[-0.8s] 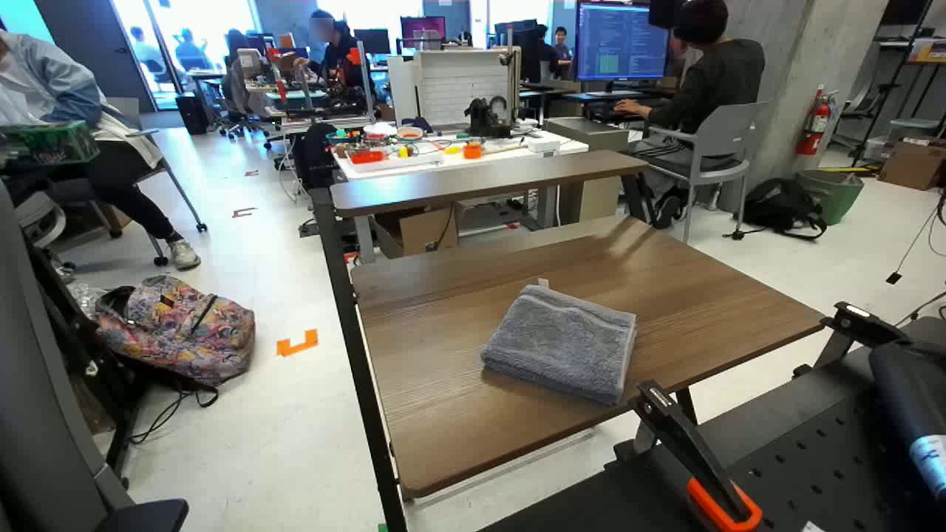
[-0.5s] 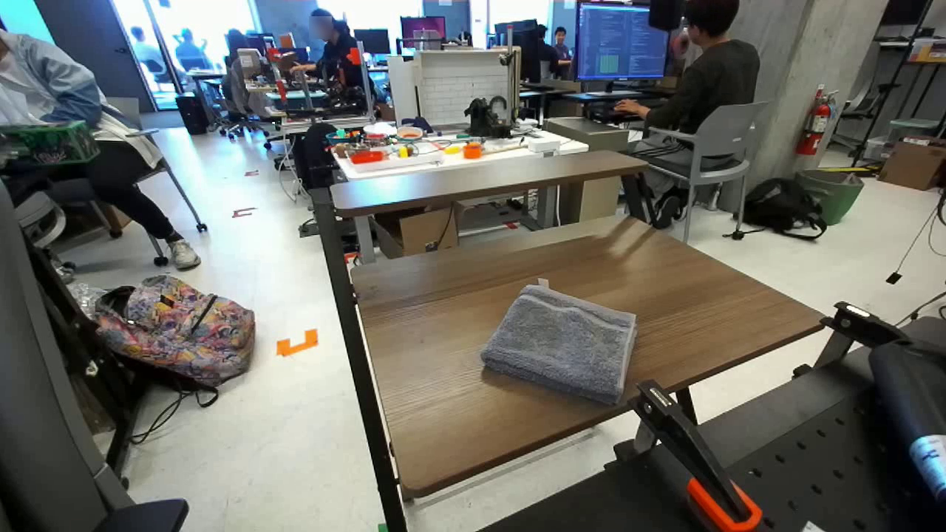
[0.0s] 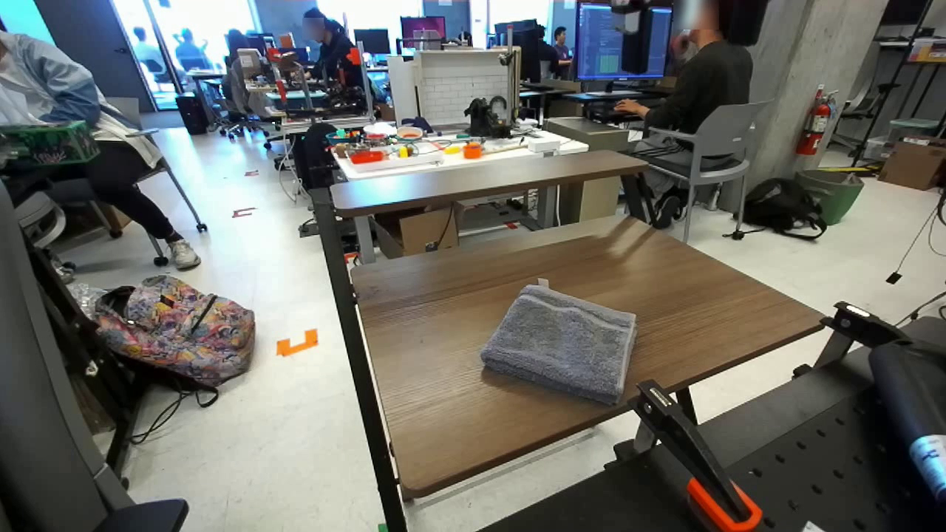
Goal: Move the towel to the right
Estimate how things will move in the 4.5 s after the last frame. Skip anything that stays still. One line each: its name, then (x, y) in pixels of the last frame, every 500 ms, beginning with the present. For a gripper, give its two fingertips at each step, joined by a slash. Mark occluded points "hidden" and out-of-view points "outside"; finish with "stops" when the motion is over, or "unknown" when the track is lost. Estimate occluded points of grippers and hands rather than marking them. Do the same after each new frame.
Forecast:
folded gray towel: (562, 343) (562, 343) (562, 343) (562, 342) (565, 332) (568, 322) (577, 310) (604, 292) (630, 275) (640, 267)
gripper: (740, 41)/(641, 68) (667, 136)/(584, 156) (645, 238)/(577, 259) (618, 302)/(560, 323) (588, 323)/(533, 345) (590, 311)/(537, 331) (609, 288)/(559, 305) (644, 272)/(597, 288) (672, 254)/(623, 266) (668, 247)/(619, 259)

